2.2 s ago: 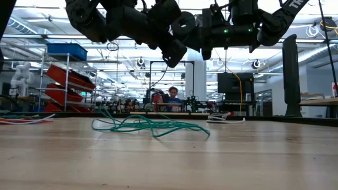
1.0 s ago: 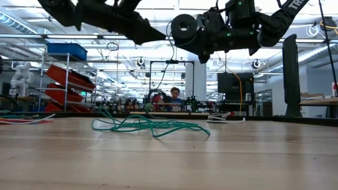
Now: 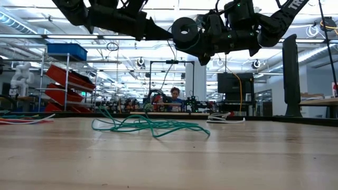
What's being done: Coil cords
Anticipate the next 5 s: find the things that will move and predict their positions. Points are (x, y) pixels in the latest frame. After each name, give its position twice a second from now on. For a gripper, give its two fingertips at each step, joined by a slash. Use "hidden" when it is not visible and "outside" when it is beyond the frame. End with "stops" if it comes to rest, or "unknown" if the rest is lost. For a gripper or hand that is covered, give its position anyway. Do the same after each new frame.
black spool: (185, 31) (184, 34) (183, 35) (183, 35) (184, 30) (185, 31) (187, 37) (188, 45) (190, 52) (190, 54) (188, 56)
robot's left gripper: (172, 36)/(173, 36) (171, 38)/(171, 38) (163, 39)/(163, 39) (152, 29)/(152, 29) (151, 52)/(151, 52) (177, 62)/(177, 62) (189, 54)/(189, 54) (193, 49)/(194, 49) (193, 42)/(194, 42) (186, 42)/(187, 42) (183, 45)/(183, 45)
robot's right gripper: (176, 47)/(176, 47) (177, 50)/(177, 50) (177, 52)/(177, 52) (177, 52)/(177, 52) (177, 46)/(177, 46) (179, 44)/(179, 44) (183, 53)/(183, 53) (185, 56)/(185, 56) (188, 64)/(188, 64) (189, 67)/(189, 67) (189, 69)/(189, 69)

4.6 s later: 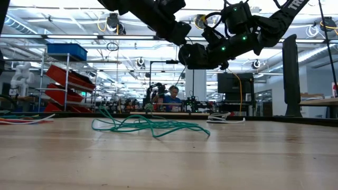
black spool: (190, 55) (187, 56) (188, 61) (188, 67) (193, 79) (201, 92) (203, 105) (203, 111) (201, 109) (197, 102) (196, 98)
robot's left gripper: (186, 42)/(186, 42) (181, 46)/(181, 46) (178, 43)/(178, 43) (180, 47)/(180, 47) (186, 68)/(186, 68) (193, 97)/(193, 97) (196, 108)/(196, 108) (195, 123)/(195, 123) (195, 123)/(195, 124) (193, 124)/(193, 124) (189, 126)/(189, 126)
robot's right gripper: (189, 67)/(189, 67) (189, 69)/(189, 69) (189, 70)/(189, 70) (188, 71)/(188, 71) (194, 86)/(194, 86) (203, 101)/(203, 101) (209, 113)/(209, 113) (211, 124)/(211, 124) (207, 115)/(207, 115) (204, 105)/(203, 105) (201, 91)/(200, 92)

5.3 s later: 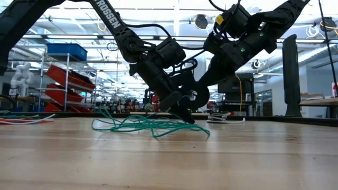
black spool: (195, 96) (217, 114) (221, 118) (221, 118) (221, 118) (221, 118) (221, 118) (220, 118) (219, 118) (219, 117) (219, 113)
robot's left gripper: (191, 124)/(191, 124) (198, 119)/(198, 119) (194, 120)/(195, 120) stops
robot's right gripper: (197, 86)/(197, 87) (197, 94)/(197, 94) (202, 100)/(202, 100) (211, 97)/(210, 95) (225, 102)/(223, 99) (226, 108)/(223, 105) (227, 115)/(225, 111) (225, 113)/(223, 109) (224, 120)/(222, 115) (222, 115)/(221, 112) (221, 113)/(221, 112)

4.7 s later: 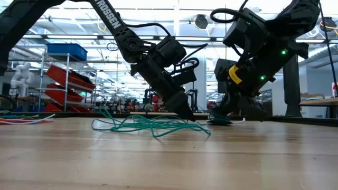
black spool: (220, 117) (219, 110) (215, 90) (215, 55) (212, 29) (211, 17) (205, 16) (199, 20) (195, 38) (194, 49) (195, 52)
robot's left gripper: (194, 120)/(194, 120) (193, 120)/(193, 120) (194, 108)/(194, 108) (193, 66)/(193, 66) (186, 52)/(186, 52) (197, 52)/(197, 52) (202, 44)/(203, 43) (203, 40)/(203, 40) (204, 46)/(204, 46) (202, 40)/(202, 39) (202, 37)/(202, 37)
robot's right gripper: (221, 113)/(221, 112) (220, 108)/(220, 108) (215, 87)/(215, 87) (217, 49)/(217, 49) (217, 24)/(217, 24) (214, 8)/(214, 8) (206, 12)/(206, 12) (203, 13)/(203, 13) (196, 32)/(196, 32) (196, 43)/(196, 43) (197, 49)/(197, 49)

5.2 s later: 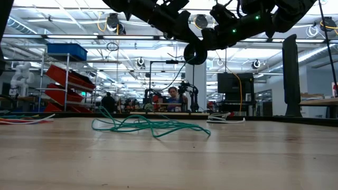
black spool: (195, 54) (196, 59) (199, 67) (201, 62) (202, 56) (203, 53) stops
robot's left gripper: (201, 39)/(201, 39) (193, 46)/(193, 46) (189, 46)/(190, 46) (184, 48)/(185, 49) (180, 59)/(180, 59) (177, 64)/(178, 65) (180, 69)/(181, 70) (180, 65)/(180, 65) (178, 66)/(179, 67) (178, 65)/(178, 65) (168, 48)/(168, 48)
robot's right gripper: (197, 51)/(197, 51) (197, 55)/(197, 55) (198, 59)/(198, 59) (198, 57)/(198, 57) (202, 45)/(202, 45) (203, 46)/(203, 46) (203, 46)/(203, 46) (203, 46)/(203, 46) (203, 46)/(203, 46) (203, 46)/(203, 46) (203, 49)/(203, 49)

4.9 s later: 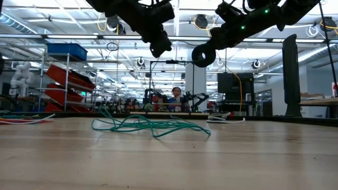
black spool: (203, 55) (198, 46) (192, 41) (189, 37) (188, 39) (185, 45) (183, 50) (185, 58) (188, 69) (190, 76) (192, 75)
robot's left gripper: (172, 49)/(172, 49) (166, 63)/(166, 63) (183, 63)/(183, 63) (182, 69)/(182, 69) (186, 76)/(186, 76) (190, 66)/(190, 66) (194, 63)/(194, 63) (194, 64)/(194, 64) (192, 68)/(192, 68) (189, 72)/(189, 72) (182, 71)/(182, 71)
robot's right gripper: (203, 48)/(203, 48) (200, 44)/(200, 44) (195, 36)/(195, 36) (192, 31)/(192, 31) (193, 31)/(193, 31) (187, 40)/(187, 40) (186, 43)/(186, 43) (187, 52)/(187, 52) (188, 63)/(188, 63) (190, 71)/(190, 71) (189, 68)/(189, 68)

